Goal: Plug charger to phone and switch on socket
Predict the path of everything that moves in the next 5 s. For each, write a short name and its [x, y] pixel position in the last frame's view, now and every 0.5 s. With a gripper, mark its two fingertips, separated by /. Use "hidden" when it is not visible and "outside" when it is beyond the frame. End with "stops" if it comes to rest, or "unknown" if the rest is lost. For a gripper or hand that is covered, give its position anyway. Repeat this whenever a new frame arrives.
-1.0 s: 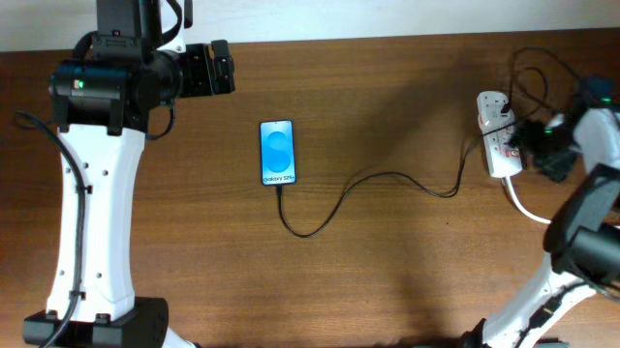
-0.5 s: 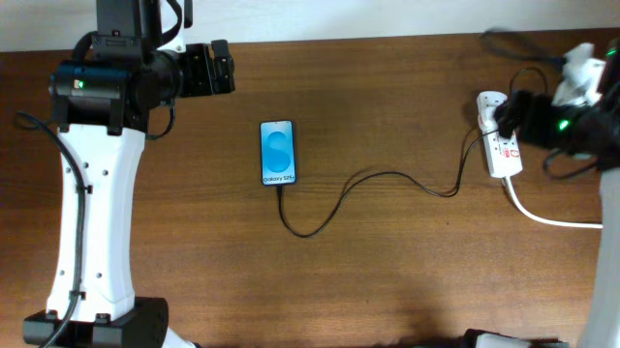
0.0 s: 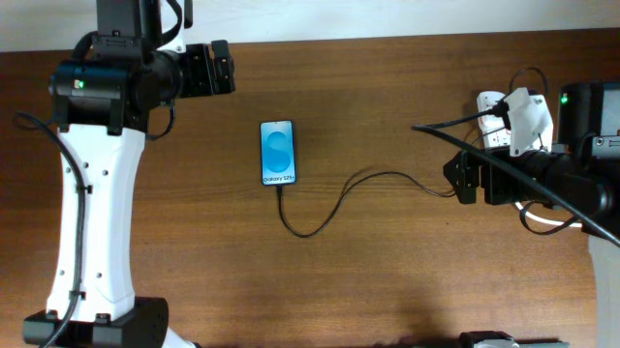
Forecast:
robot's left gripper: [173, 73]/[230, 66] [173, 73]/[230, 66] [173, 74]/[230, 67] [173, 74]/[230, 67] [173, 74]/[230, 67] [173, 74]/[230, 67] [173, 86]/[229, 79] [169, 189]/[223, 190] [163, 217]/[217, 222] stops
robot's right gripper: [446, 170]/[502, 162] [443, 165]/[505, 150] [441, 212]/[500, 199] [440, 200]/[501, 188] [418, 216]/[468, 203] stops

